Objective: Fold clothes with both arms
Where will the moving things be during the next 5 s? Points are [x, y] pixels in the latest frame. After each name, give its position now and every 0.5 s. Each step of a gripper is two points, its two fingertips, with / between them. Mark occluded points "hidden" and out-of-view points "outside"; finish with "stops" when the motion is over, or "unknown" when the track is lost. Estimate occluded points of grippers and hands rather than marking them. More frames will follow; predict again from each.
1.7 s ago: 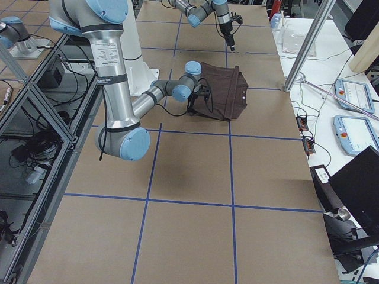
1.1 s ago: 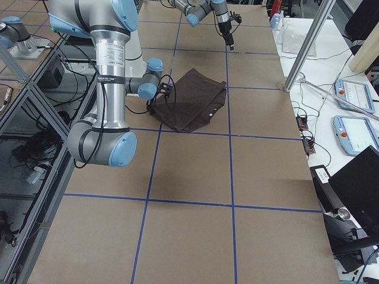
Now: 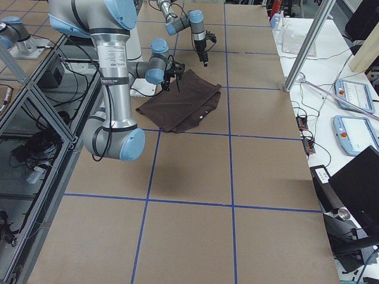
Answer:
dark brown shirt: [182, 102] [182, 102] [182, 102] [183, 101] [189, 98] [199, 95] [210, 91] [217, 89] [219, 88] stops
robot's left gripper: [202, 62]/[206, 67] [188, 69]/[192, 75] [186, 72]/[189, 76] [189, 73]/[189, 73] [204, 67]/[204, 67] [229, 66]/[229, 66] [243, 73]/[243, 73] [249, 72]/[249, 72] [251, 69]/[252, 70] [251, 59]/[255, 65] [238, 44]/[241, 51]
robot's right gripper: [173, 78]/[168, 90] [180, 72]/[175, 85] [180, 72]/[176, 85] [180, 72]/[175, 85] [180, 73]/[175, 85] [181, 72]/[176, 85] [184, 73]/[180, 85] [188, 73]/[184, 85] [189, 74]/[184, 86] [190, 77]/[187, 88] [191, 79]/[190, 89]

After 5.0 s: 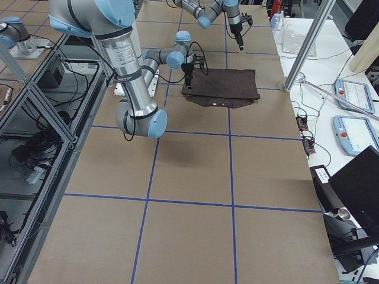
robot's left gripper: [239, 45]/[241, 51] [230, 40]/[232, 46] [228, 42]/[230, 48] stops
robot's right gripper: [191, 79]/[190, 89] [191, 83]/[191, 91] [188, 88]/[188, 95] [187, 91]/[188, 97] [188, 92]/[189, 98] [188, 99]/[189, 105] [191, 95]/[192, 102] [192, 86]/[195, 93] [189, 89]/[191, 95] [188, 92]/[190, 98] [188, 93]/[190, 98]

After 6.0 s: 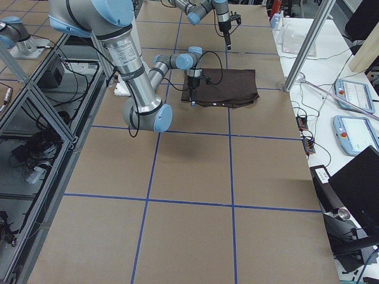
robot's left gripper: [227, 44]/[229, 50] [221, 49]/[223, 54] [194, 60]/[198, 65] [184, 66]/[188, 71] [186, 67]/[190, 71] [186, 67]/[190, 72] [187, 69]/[190, 73] [188, 71]/[189, 71] [187, 67]/[187, 68] stops
robot's right gripper: [191, 102]/[193, 107] [193, 94]/[195, 101] [194, 78]/[195, 87] [195, 73]/[197, 83] [196, 73]/[197, 83] [197, 73]/[198, 83] [198, 73]/[199, 83] [198, 74]/[199, 84] [196, 75]/[193, 85] [195, 84]/[189, 93] [196, 90]/[190, 99]

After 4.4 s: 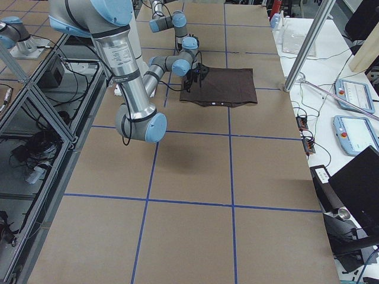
robot's left gripper: [187, 67]/[187, 68] [187, 68]/[187, 68] [187, 68]/[187, 68] [188, 67]/[188, 68] [188, 67]/[188, 67] [188, 67]/[188, 67] [189, 67]/[189, 67] [189, 67]/[189, 67] [189, 66]/[189, 67] [182, 64]/[183, 64] [170, 55]/[170, 55]
robot's right gripper: [195, 83]/[189, 92] [196, 90]/[190, 98] [196, 94]/[190, 102] [196, 95]/[190, 103] [195, 95]/[189, 103] [194, 96]/[189, 104] [193, 98]/[190, 102] [192, 99]/[191, 100] [193, 95]/[193, 95] [191, 89]/[191, 89] [183, 83]/[183, 84]

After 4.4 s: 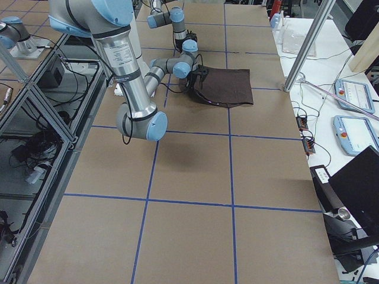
robot's left gripper: [184, 65]/[184, 65] [171, 55]/[171, 56] [176, 52]/[177, 52] [198, 54]/[199, 54] [208, 56]/[208, 57] [221, 56]/[224, 58] [239, 47]/[245, 52] [235, 45]/[241, 50] [227, 50]/[233, 53] [214, 65]/[222, 68] [213, 75]/[221, 77]
robot's right gripper: [192, 89]/[191, 90] [184, 84]/[184, 84] [191, 81]/[190, 81] [205, 84]/[205, 84] [214, 83]/[213, 83] [227, 82]/[226, 84] [247, 76]/[241, 85] [237, 71]/[232, 80] [230, 71]/[227, 80] [238, 70]/[238, 80] [245, 69]/[246, 80]

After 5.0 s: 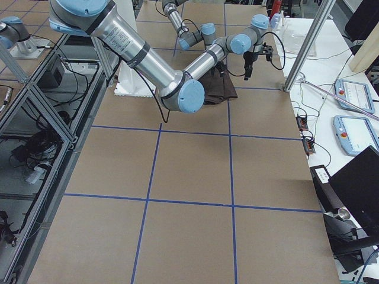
robot's left gripper: [213, 75]/[221, 77] [213, 78]/[222, 80] [215, 80]/[223, 82] [217, 82]/[226, 83] [220, 82]/[229, 83] [218, 82]/[227, 83] [211, 85]/[220, 86] [211, 87]/[220, 89] [212, 89]/[221, 91] [214, 89]/[223, 90] [218, 87]/[227, 88]

